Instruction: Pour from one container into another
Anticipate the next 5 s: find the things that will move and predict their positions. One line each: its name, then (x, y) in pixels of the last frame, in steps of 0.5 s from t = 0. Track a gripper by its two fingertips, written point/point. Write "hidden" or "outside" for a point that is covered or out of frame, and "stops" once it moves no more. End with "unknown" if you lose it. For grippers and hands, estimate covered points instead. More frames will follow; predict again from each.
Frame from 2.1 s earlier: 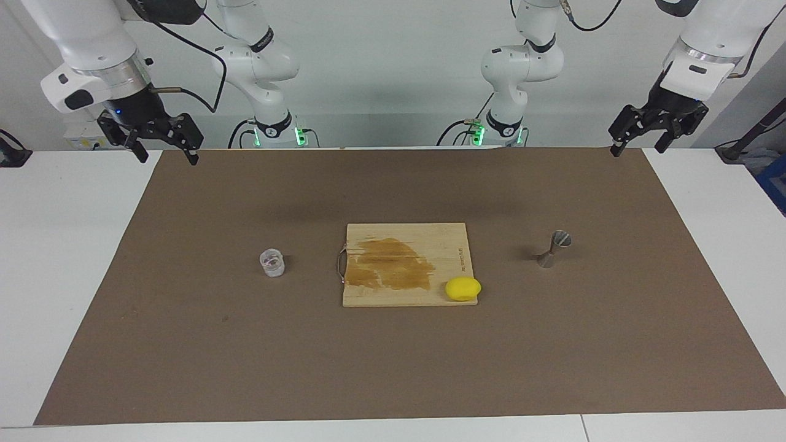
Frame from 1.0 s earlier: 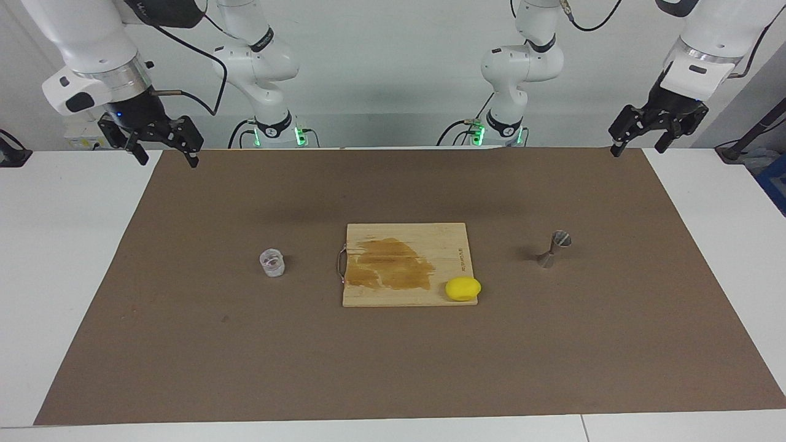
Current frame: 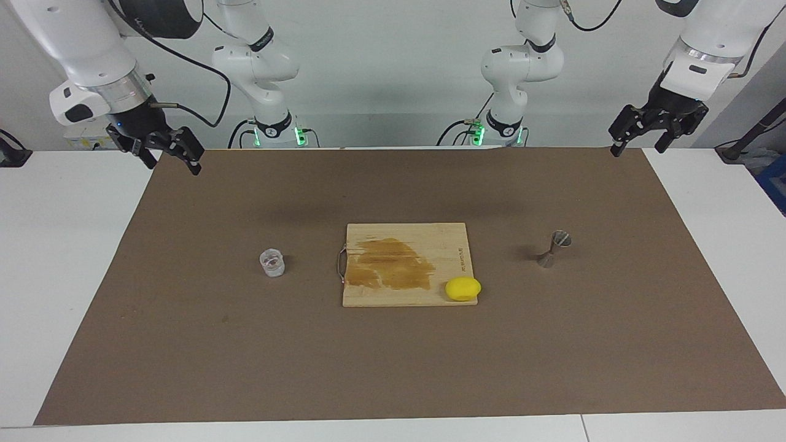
robot's left gripper: (618, 152)/(659, 149) (627, 160)/(666, 160) (620, 183)/(656, 195) (617, 203)/(649, 228) (598, 206)/(622, 237) (580, 215)/(598, 248) (565, 215)/(580, 247) (557, 217)/(569, 248) (549, 218)/(562, 247) (553, 225)/(570, 254) (551, 227)/(568, 256)
robot's right gripper: (154, 166)/(196, 172) (178, 185)/(208, 193) (204, 198)/(226, 207) (206, 203)/(219, 216) (199, 212)/(200, 228) (187, 231)/(186, 243) (218, 224)/(214, 242) (236, 227)/(223, 257) (255, 235)/(247, 266) (264, 242)/(258, 274) (271, 248)/(266, 280)

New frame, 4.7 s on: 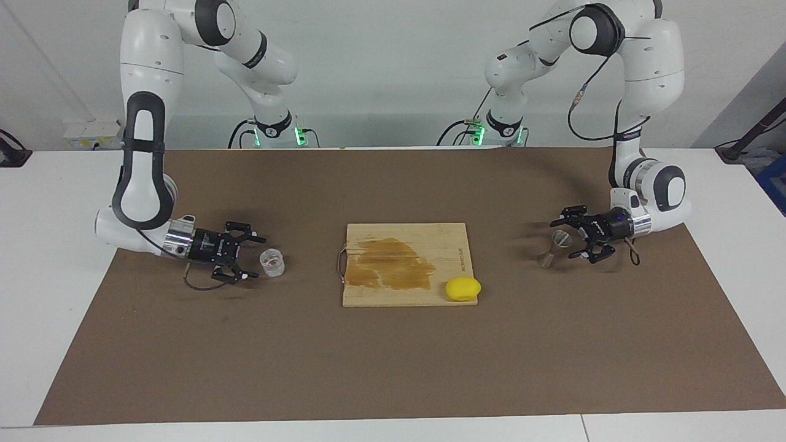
metal jigger: (555, 249) (555, 249) (555, 249) (555, 249) (555, 249) (554, 249) (551, 249) (534, 248) (504, 242) (465, 241) (431, 242)
robot's left gripper: (553, 226)/(571, 255) (549, 227)/(566, 256) (548, 227)/(566, 256) (548, 225)/(565, 254) (549, 228)/(563, 252) (553, 233)/(562, 249) (550, 233)/(559, 249) (534, 231)/(541, 248) (506, 224)/(511, 241) (468, 220)/(473, 237) (424, 228)/(429, 246)
robot's right gripper: (266, 243)/(259, 275) (273, 249)/(268, 281) (279, 250)/(275, 281) (278, 251)/(274, 282) (278, 253)/(274, 281) (279, 254)/(275, 280) (281, 259)/(279, 276) (275, 263)/(272, 280) (268, 263)/(264, 280) (266, 253)/(260, 271) (277, 251)/(271, 269)

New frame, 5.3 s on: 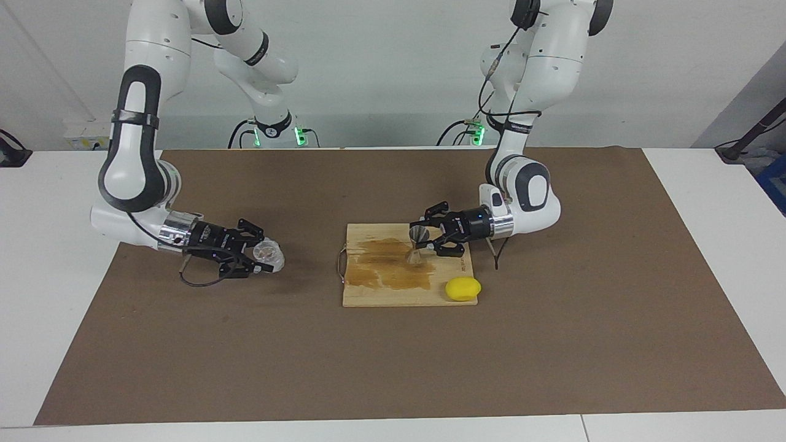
small clear glass: (269, 255) (277, 252) (288, 250) (296, 249) (309, 246) (328, 243) (347, 244) (356, 243) (370, 238) (373, 234) (379, 230)
metal jigger: (416, 243) (400, 247) stops
robot's left gripper: (411, 229)/(417, 246) (394, 231)/(400, 248) (389, 233)/(396, 250) (386, 233)/(393, 249) (388, 228)/(401, 255) (400, 233)/(416, 261) (427, 233)/(444, 260) (468, 230)/(484, 256) (516, 220)/(532, 245) (562, 210)/(577, 233) (596, 207)/(611, 231)
robot's right gripper: (280, 250)/(275, 268) (288, 246)/(283, 264) (299, 244)/(295, 262) (305, 243)/(301, 262) (319, 240)/(316, 258) (337, 239)/(335, 256) (355, 239)/(354, 256) (363, 239)/(362, 256) (380, 234)/(379, 251) (377, 232)/(376, 249) (385, 227)/(385, 244)

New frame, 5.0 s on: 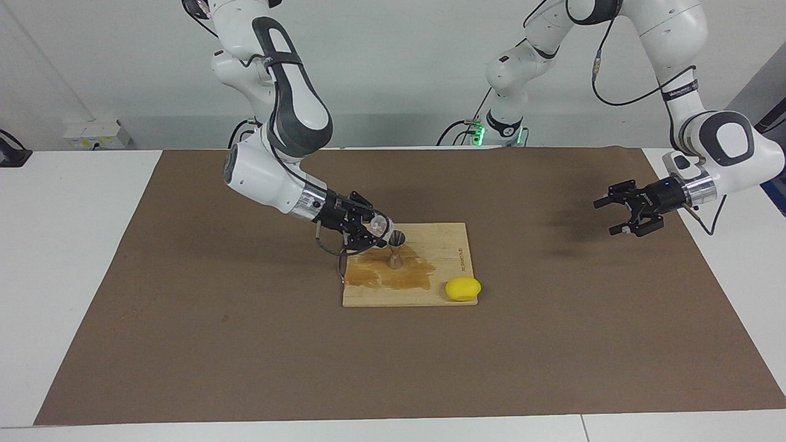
robot's left gripper: (596, 207)/(611, 231) (620, 212)/(638, 239) (637, 210)/(655, 239) (621, 211)/(638, 243) (617, 208)/(640, 240) (613, 194)/(643, 221) (608, 174)/(644, 192) (602, 170)/(639, 183) (595, 162)/(633, 171) (603, 155)/(641, 163) (608, 150)/(648, 159)

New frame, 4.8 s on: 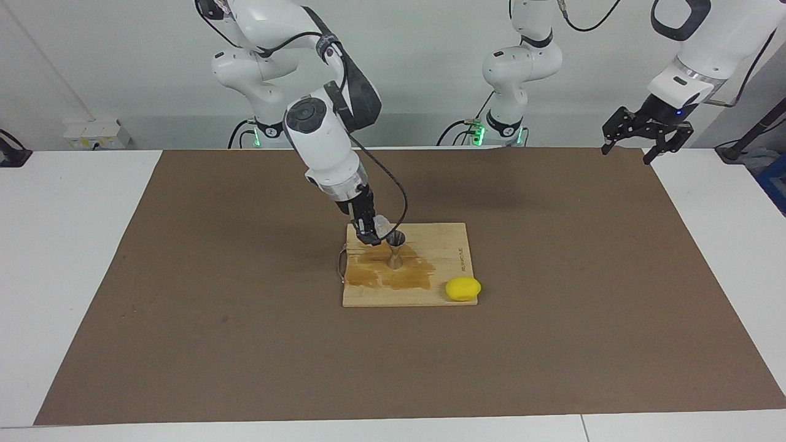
small clear glass: (379, 227) (381, 227) (384, 226) (386, 227) (386, 227) (385, 227) (384, 231) (354, 239) (304, 243) (267, 243) (264, 253)
robot's left gripper: (607, 152)/(646, 160) (604, 152)/(645, 161) (609, 155)/(650, 162) (608, 156)/(649, 160) (600, 158)/(642, 162) (587, 175)/(627, 179) (590, 182)/(630, 185) (593, 184)/(633, 184) (590, 184)/(630, 184) (589, 185)/(629, 186) (589, 191)/(628, 191)
robot's right gripper: (375, 227)/(377, 243) (375, 227)/(377, 243) (377, 227)/(379, 242) (378, 227)/(379, 243) (378, 227)/(380, 243) (378, 229)/(379, 245) (382, 231)/(381, 248) (362, 237)/(358, 256) (315, 241)/(309, 260) (268, 235)/(260, 254) (277, 251)/(269, 269)

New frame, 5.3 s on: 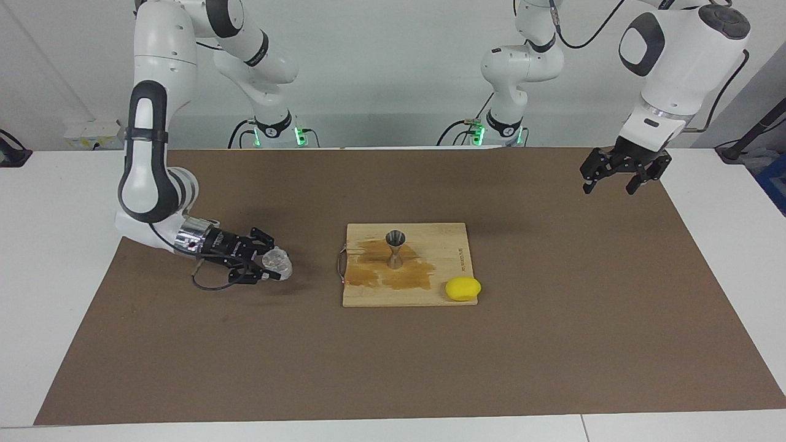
small clear glass: (278, 263) (293, 260) (290, 264) stops
robot's right gripper: (289, 259)/(282, 276) (304, 256)/(298, 272) (300, 259)/(294, 275) (298, 261)/(292, 277) (297, 261)/(291, 277) (296, 257)/(287, 281) (291, 249)/(282, 277) (278, 224)/(271, 253) (247, 213)/(250, 238) (208, 214)/(222, 232) (166, 200)/(193, 216)

